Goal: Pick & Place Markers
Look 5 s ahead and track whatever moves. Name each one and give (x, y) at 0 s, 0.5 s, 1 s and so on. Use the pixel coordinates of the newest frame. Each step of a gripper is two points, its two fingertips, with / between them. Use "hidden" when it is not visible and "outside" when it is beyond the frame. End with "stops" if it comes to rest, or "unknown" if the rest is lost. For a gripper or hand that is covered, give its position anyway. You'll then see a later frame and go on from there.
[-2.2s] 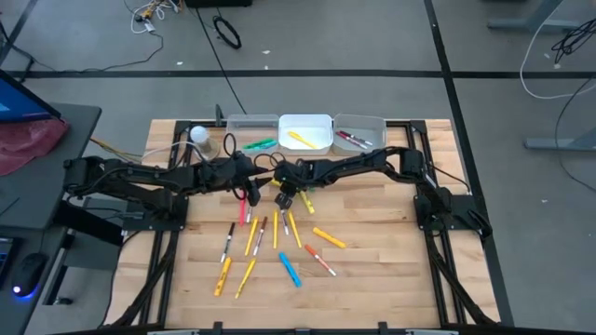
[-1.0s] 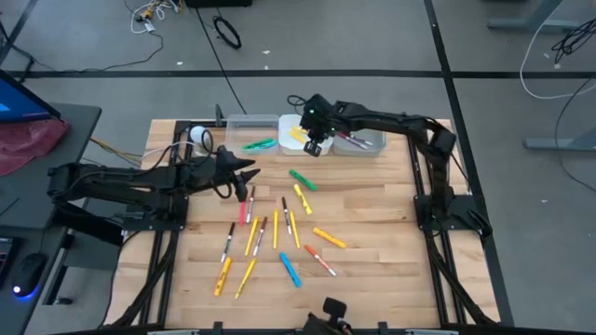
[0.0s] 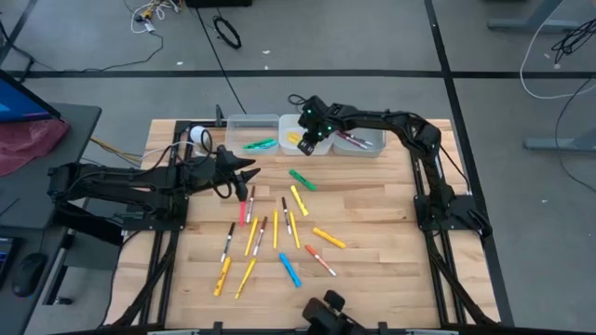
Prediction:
red-capped white marker: (320, 261) (320, 261) (320, 261) (320, 261) (320, 261) (320, 261) (322, 249) (328, 218) (354, 140) stops
robot's left gripper: (256, 161)/(260, 169) (256, 161)/(260, 169) (256, 165)/(260, 173) (258, 172)/(261, 181) (259, 181)/(262, 190) (259, 185)/(262, 194) (259, 185)/(262, 194) (259, 181)/(262, 190) (273, 155)/(276, 164) (274, 145)/(278, 154) (276, 143)/(280, 151)
robot's right gripper: (304, 142)/(306, 139) (303, 132)/(304, 129) (296, 174)/(297, 170) (321, 229)/(321, 225) (328, 260)/(327, 245) (318, 273)/(318, 258) (323, 264)/(323, 260) (325, 233)/(326, 231) (354, 139)/(354, 138) stops

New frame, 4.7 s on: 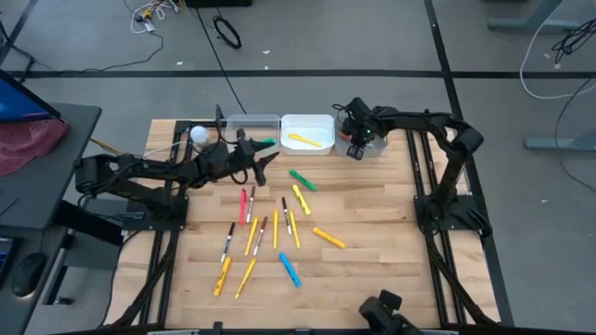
thick orange-yellow marker: (223, 276) (223, 276) (223, 276) (223, 276) (223, 276) (223, 276) (223, 276) (219, 282) (232, 234) (244, 185) (249, 161)
robot's left gripper: (275, 143)/(279, 152) (278, 148)/(281, 157) (282, 168)/(284, 177) (265, 182)/(269, 190) (236, 231)/(240, 237) (221, 268)/(229, 270) (218, 278)/(229, 280) (217, 282)/(221, 283) (219, 257)/(222, 259) (244, 144)/(246, 147) (253, 133)/(254, 136)
robot's right gripper: (355, 143)/(355, 142) (354, 136)/(358, 131) (335, 144)/(338, 138) (323, 188)/(325, 183) (318, 191)/(320, 187) (317, 188)/(318, 184) (315, 185)/(316, 180) stops

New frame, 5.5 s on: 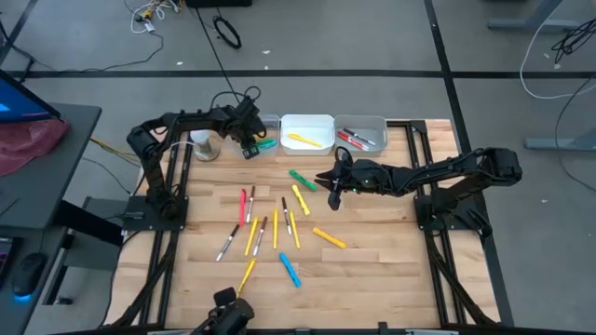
thin yellow marker: (294, 229) (294, 229) (294, 229) (294, 229) (294, 229) (294, 229) (295, 229) (296, 229) (310, 194) (324, 160) (317, 132)
black-capped white marker: (286, 216) (286, 216) (286, 216) (286, 216) (286, 216) (286, 216) (284, 216) (283, 216) (277, 218) (270, 221) (270, 221)
robot's left gripper: (252, 140)/(253, 144) (252, 129)/(256, 138) (272, 143)/(275, 151) (289, 179)/(291, 187) (292, 186)/(294, 194) (294, 189)/(295, 197) (290, 208)/(291, 217) (290, 211)/(291, 220) (289, 210)/(290, 219) (279, 173)/(282, 180) (277, 140)/(281, 147)
robot's right gripper: (315, 180)/(316, 176) (315, 180)/(317, 176) (318, 183)/(319, 178) (318, 190)/(320, 182) (311, 208)/(313, 195) (293, 225)/(296, 212) (293, 236)/(297, 223) (296, 232)/(299, 226) (298, 225)/(298, 224) (328, 165)/(328, 164) (325, 128)/(326, 127)

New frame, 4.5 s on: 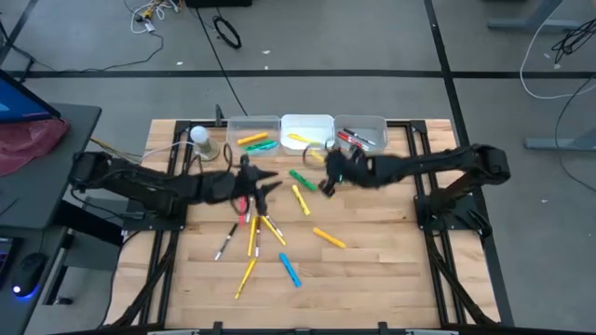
thin yellow marker: (324, 160) (317, 132) (305, 132) stops
robot's left gripper: (279, 173)/(282, 180) (277, 140)/(281, 147) (277, 130)/(281, 137) (283, 141)/(286, 148) (289, 159)/(291, 167) (277, 161)/(280, 168) (279, 174)/(280, 182) (279, 178)/(281, 186) (278, 175)/(280, 183) (272, 190)/(273, 198) (252, 186)/(258, 194)
robot's right gripper: (328, 165)/(328, 164) (325, 128)/(326, 127) (307, 138)/(308, 137) (310, 141)/(311, 140) (307, 136)/(311, 132) (307, 155)/(310, 150) (322, 209)/(323, 204) (325, 226)/(325, 220) (330, 236)/(330, 223) (313, 216)/(316, 202) (312, 214)/(314, 202)

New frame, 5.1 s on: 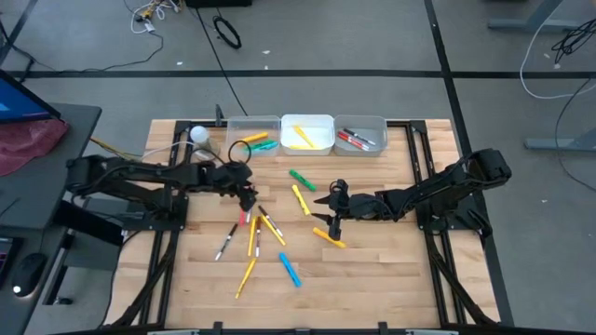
brown-capped white marker: (250, 204) (250, 204) (266, 193) (285, 183) (289, 184) (289, 185) (289, 189) (300, 186) (348, 141) (356, 128) (355, 133)
black-capped white marker: (226, 242) (226, 242) (217, 243) (208, 244) (199, 247) (194, 249) (192, 250) (195, 249) (196, 248) (200, 247) (206, 245)
robot's left gripper: (251, 184)/(258, 193) (253, 190)/(258, 195) (263, 187)/(264, 188) (290, 176)/(290, 177) (294, 178)/(294, 181) (293, 178)/(294, 180) (294, 181)/(294, 184) (294, 179)/(294, 189) (295, 182)/(296, 195) (295, 179)/(296, 191) (294, 178)/(296, 190)
robot's right gripper: (312, 214)/(314, 203) (312, 214)/(314, 203) (312, 214)/(314, 203) (316, 207)/(318, 196) (297, 202)/(300, 190) (284, 201)/(285, 190) (282, 195)/(283, 193) (295, 188)/(295, 187) (347, 142)/(347, 142) (357, 135)/(358, 135) (358, 142)/(360, 139)

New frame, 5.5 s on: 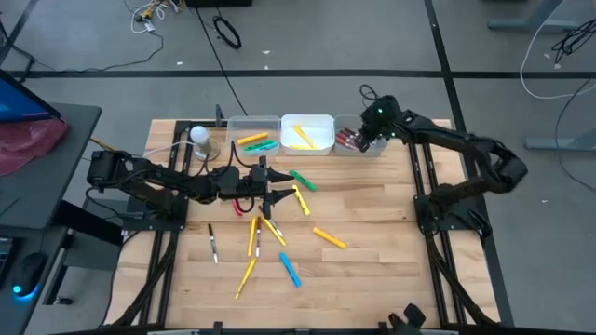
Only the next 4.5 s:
thick orange-yellow marker: (329, 237) (329, 237) (329, 237) (329, 237) (327, 232) (319, 222) (310, 211) (297, 194) (276, 168) (256, 142)
black-capped white marker: (212, 243) (221, 241) (230, 239) (239, 238) (248, 237) stops
black-capped white marker: (270, 221) (270, 221) (270, 221) (270, 221) (270, 220) (272, 220) (274, 219) (277, 217) (283, 213) (288, 209)
robot's left gripper: (294, 178)/(296, 190) (295, 185)/(295, 197) (284, 184)/(286, 196) (284, 185)/(287, 197) (286, 189)/(287, 201) (297, 193)/(296, 211) (302, 196)/(302, 209) (299, 200)/(299, 205) (245, 147)/(247, 151) (241, 134)/(243, 137)
robot's right gripper: (358, 132)/(362, 128) (325, 180)/(326, 178) (339, 240)/(339, 239) (339, 248)/(340, 234) (340, 237)/(340, 235) (320, 208)/(320, 206) (317, 206)/(317, 203) (316, 209)/(318, 203) (318, 204)/(321, 195) (317, 203)/(319, 195)

